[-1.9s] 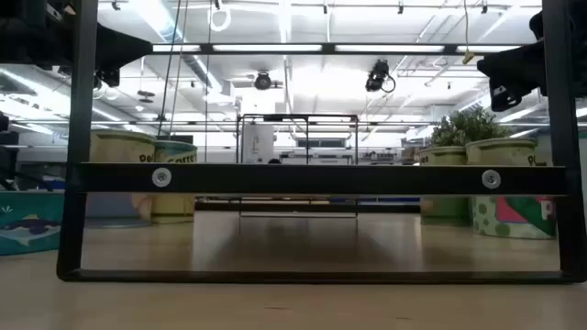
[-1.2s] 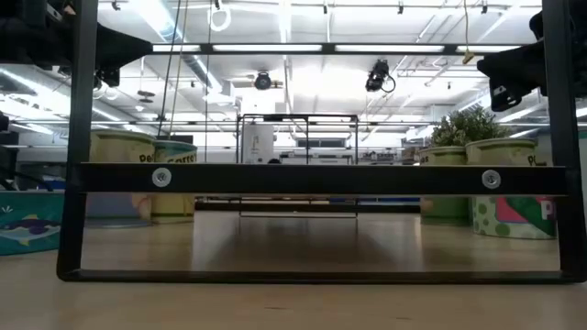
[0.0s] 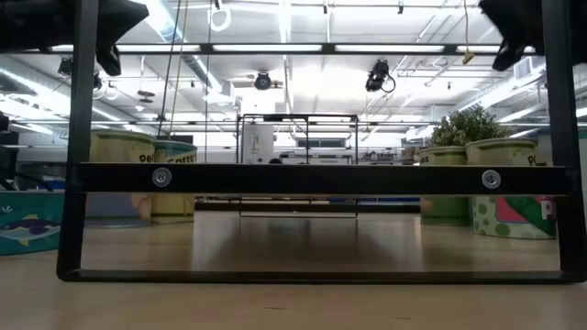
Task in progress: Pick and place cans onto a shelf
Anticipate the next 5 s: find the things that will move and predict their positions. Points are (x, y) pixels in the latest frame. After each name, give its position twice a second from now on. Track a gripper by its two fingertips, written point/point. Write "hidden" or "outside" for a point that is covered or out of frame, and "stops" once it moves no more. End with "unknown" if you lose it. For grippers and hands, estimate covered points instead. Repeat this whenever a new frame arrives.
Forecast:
yellow and purple peaches can: (119, 179) (119, 179) (119, 179) (119, 179) (119, 179) (119, 179) (119, 179) (119, 179) (122, 179) (136, 179) (177, 158)
robot's left gripper: (149, 12)/(147, 8) (171, 43)/(170, 38) (190, 89)/(189, 72) (196, 89)/(201, 69) (189, 89)/(195, 72) (151, 110)/(156, 91) (51, 105)/(47, 87) (65, 164)/(66, 157) (113, 182)/(113, 183) (140, 179)/(148, 177) (156, 176)/(169, 172)
robot's right gripper: outside (463, 53)/(464, 58) (453, 50)/(453, 54) (442, 70)/(443, 73) (435, 68)/(437, 74) (433, 73)/(433, 78) (430, 77)/(431, 82) (430, 72)/(430, 78) (428, 75)/(428, 81) stops

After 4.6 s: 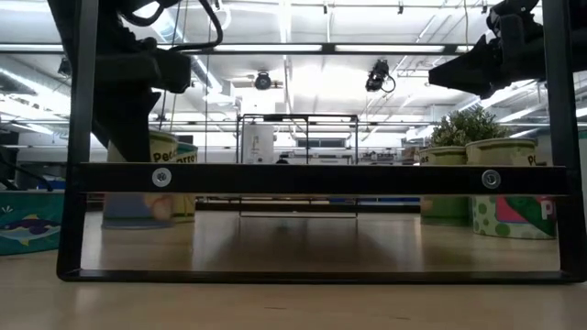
yellow and purple peaches can: (139, 179) (186, 153) (232, 127) (279, 102) (296, 118) (314, 134) (327, 147) stops
robot's left gripper: (142, 179)/(151, 176) (156, 176)/(169, 172) (185, 121)/(202, 103) (281, 107)/(305, 95) (321, 139)/(348, 132) (322, 147)/(352, 140) (334, 131)/(362, 129) (325, 95)/(345, 91) (260, 111)/(268, 113) (188, 117)/(193, 113) (117, 149)/(117, 148)

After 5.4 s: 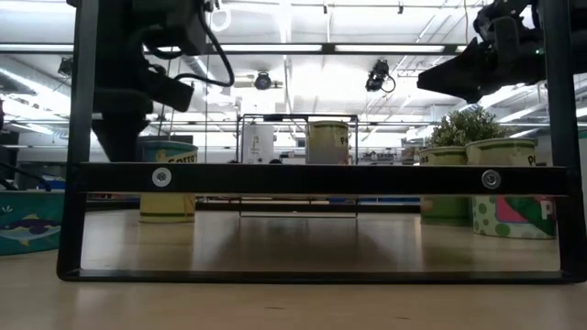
blue and yellow carrots can: (169, 182) (180, 182) (190, 182) (204, 179) (226, 161) (249, 143) (260, 138) (265, 143) stops
robot's left gripper: (135, 176)/(133, 183) (163, 175)/(168, 178) (190, 168)/(200, 167) (204, 165)/(215, 164) (204, 161)/(214, 160) (233, 125)/(263, 111) (260, 142)/(289, 131) (264, 138)/(295, 129) (274, 119)/(302, 113) (234, 115)/(247, 109) (243, 139)/(252, 146)

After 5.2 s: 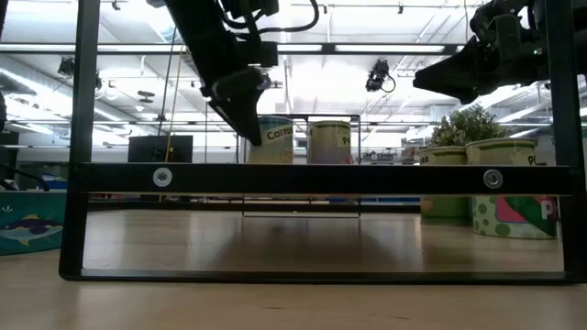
blue and yellow carrots can: (270, 145) (285, 145) (291, 145) (291, 145) (291, 145) (291, 145) (291, 145) (288, 145) (284, 146) (283, 146) (279, 146)
robot's left gripper: (248, 136)/(263, 144) (264, 131)/(287, 129) (265, 130)/(284, 126) (288, 90)/(290, 106) (296, 115)/(289, 123) (295, 111)/(294, 102) (305, 112)/(303, 100) (300, 132)/(296, 120) (291, 130)/(291, 126) (271, 130)/(287, 127) (265, 131)/(290, 120)
robot's right gripper: (413, 78)/(411, 84) (414, 77)/(411, 83) (411, 98)/(407, 104) (387, 117)/(386, 120) (378, 117)/(378, 123) (376, 109)/(376, 117) (378, 108)/(377, 116) (378, 106)/(376, 114) (378, 107)/(377, 114) (379, 105)/(377, 113) (383, 100)/(380, 109)

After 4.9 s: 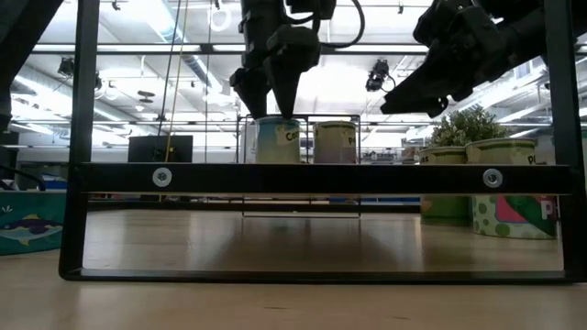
robot's left gripper: (265, 131)/(289, 120) (295, 105)/(300, 95) (292, 120)/(288, 113) (292, 125)/(288, 116) (293, 129)/(289, 119) (289, 141)/(289, 132) (288, 140)/(293, 131) (278, 140)/(293, 133) (274, 145)/(292, 135) (278, 140)/(291, 135) (292, 127)/(300, 128)
robot's right gripper: (383, 101)/(379, 110) (382, 98)/(379, 108) (382, 97)/(379, 107) (382, 95)/(378, 106) (382, 90)/(378, 101) (383, 89)/(379, 100) (383, 89)/(378, 100) (383, 89)/(379, 100) (383, 88)/(379, 100) (376, 115)/(373, 119) (362, 148)/(364, 149)

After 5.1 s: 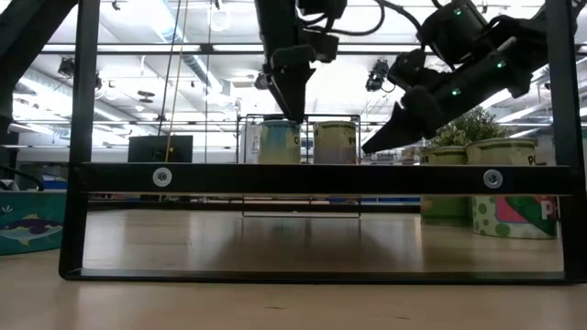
green can: (447, 186) (447, 186) (447, 186) (447, 186) (447, 186) (446, 181) (446, 174) (446, 166) (395, 110) (353, 120) (348, 140)
robot's left gripper: (294, 124)/(303, 124) (300, 99)/(309, 95) (305, 89)/(313, 83) (297, 95)/(301, 94) (272, 77)/(276, 71) (246, 90)/(247, 81) (240, 91)/(251, 60) (240, 89)/(250, 56) (241, 91)/(253, 62) (232, 99)/(241, 74) (227, 105)/(235, 80)
robot's right gripper: (360, 150)/(362, 150) (350, 147)/(353, 147) (351, 146)/(352, 145) (382, 120)/(380, 123) (397, 132)/(395, 139) (413, 158)/(420, 161) (433, 185)/(447, 187) (424, 162)/(433, 169) (375, 98)/(384, 116) (333, 122)/(346, 134) (325, 132)/(341, 144)

